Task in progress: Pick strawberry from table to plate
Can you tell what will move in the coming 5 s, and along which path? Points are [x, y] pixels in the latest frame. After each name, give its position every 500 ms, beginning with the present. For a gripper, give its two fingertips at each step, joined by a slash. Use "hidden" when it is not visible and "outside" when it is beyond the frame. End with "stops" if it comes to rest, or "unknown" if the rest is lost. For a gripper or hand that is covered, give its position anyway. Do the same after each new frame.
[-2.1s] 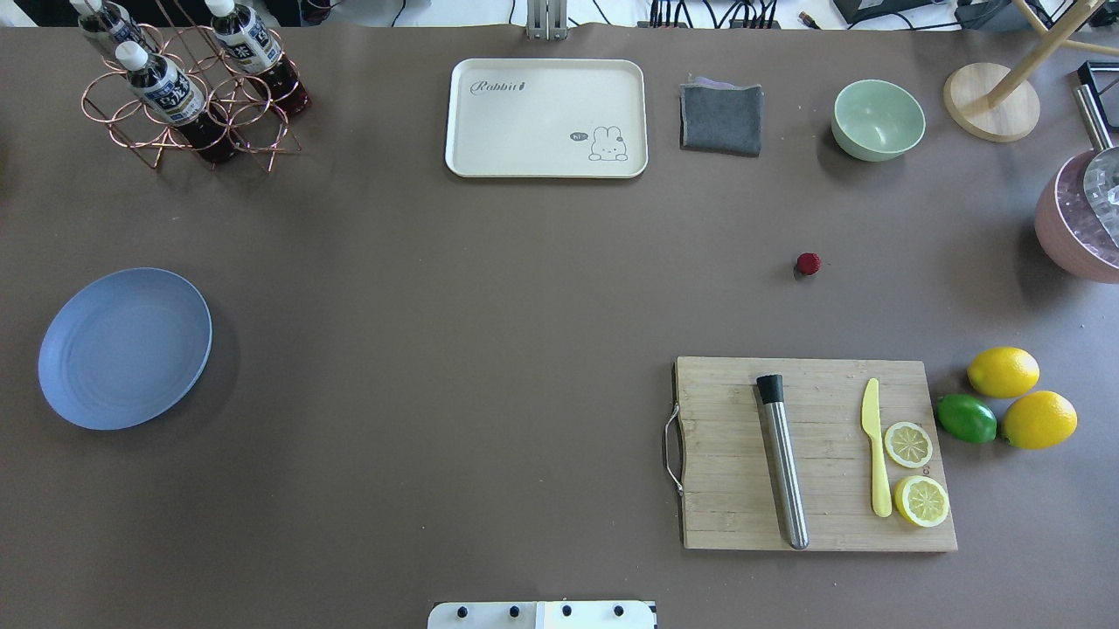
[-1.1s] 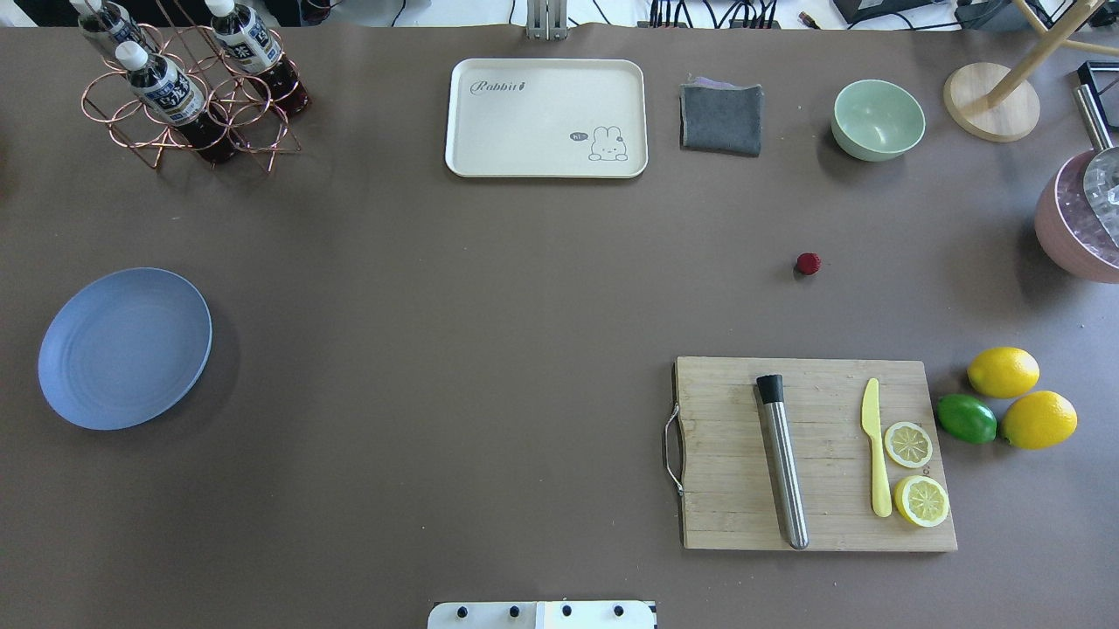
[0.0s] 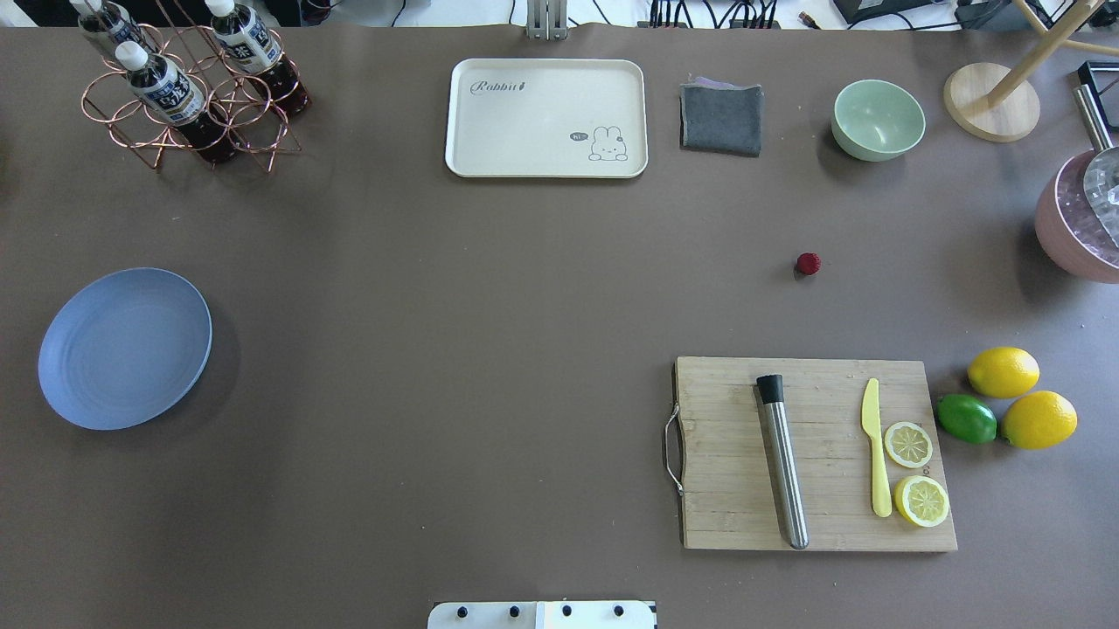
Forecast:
blue plate: [124, 348] [124, 348] [124, 348] [124, 348] [124, 348] [128, 343] [147, 326] [225, 300] [349, 291] [481, 323] [526, 344]
robot's left gripper: outside outside outside outside/[32, 327] [20, 330]/[72, 328] [46, 330]/[65, 329] [62, 325]/[64, 325] [114, 301]/[116, 301] [274, 297]/[276, 297] [407, 335]/[409, 334] [458, 375]/[460, 375]
robot's right gripper: outside outside outside outside outside outside outside outside [1098, 259]/outside [1000, 236]/[1059, 230] [910, 232]/[974, 226]

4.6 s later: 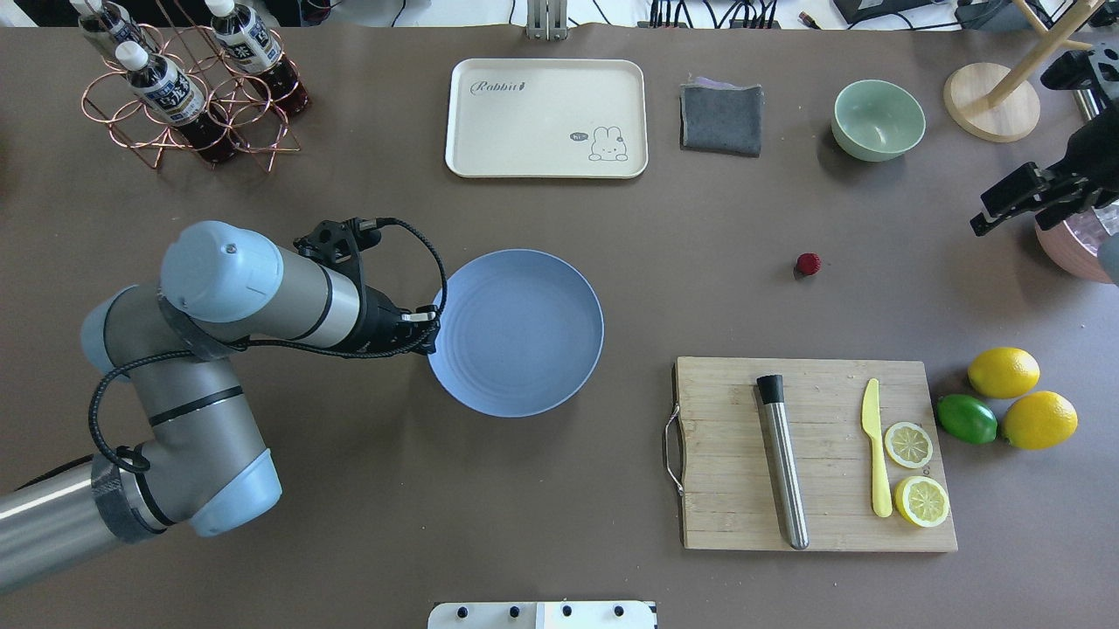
blue plate: [516, 332] [530, 348] [543, 364] [551, 372] stops
red strawberry: [808, 264] [808, 264] [808, 264] [808, 264] [808, 264] [808, 264] [801, 258] [747, 252] [614, 309] [564, 356] [551, 364]
robot's left gripper: [428, 348]/[430, 347] [464, 379]/[466, 379] [462, 382]/[470, 380] [434, 375]/[480, 364] [428, 365]/[476, 353] [426, 365]/[476, 352] [425, 364]/[476, 351] [407, 338]/[458, 324] [277, 262]/[328, 259] [187, 233]/[241, 234] [167, 234]/[222, 235]
robot's right gripper: [974, 232]/[1035, 227] [894, 237]/[957, 230] [837, 255]/[897, 247] [800, 259]/[854, 250] [791, 261]/[842, 252] [786, 264]/[832, 255] [793, 262]/[812, 258] [727, 242]/[747, 241] [605, 303]/[627, 305] [545, 362]/[567, 363] [537, 363]/[560, 364]

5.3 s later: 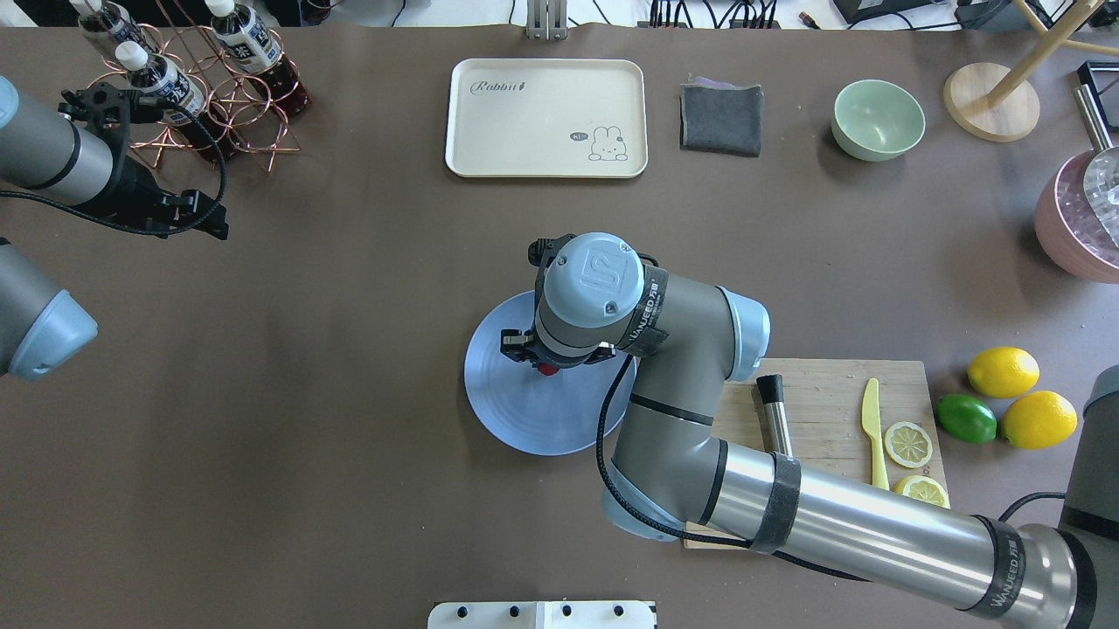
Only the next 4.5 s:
robot's left gripper: [166, 234]/[222, 235] [136, 215]/[192, 215] outside/[27, 162] outside outside outside outside outside stops
robot's right gripper: [533, 361]/[559, 362] [539, 316]/[604, 321] [764, 240]/[830, 239] [1046, 219]/[1108, 208] outside outside stops

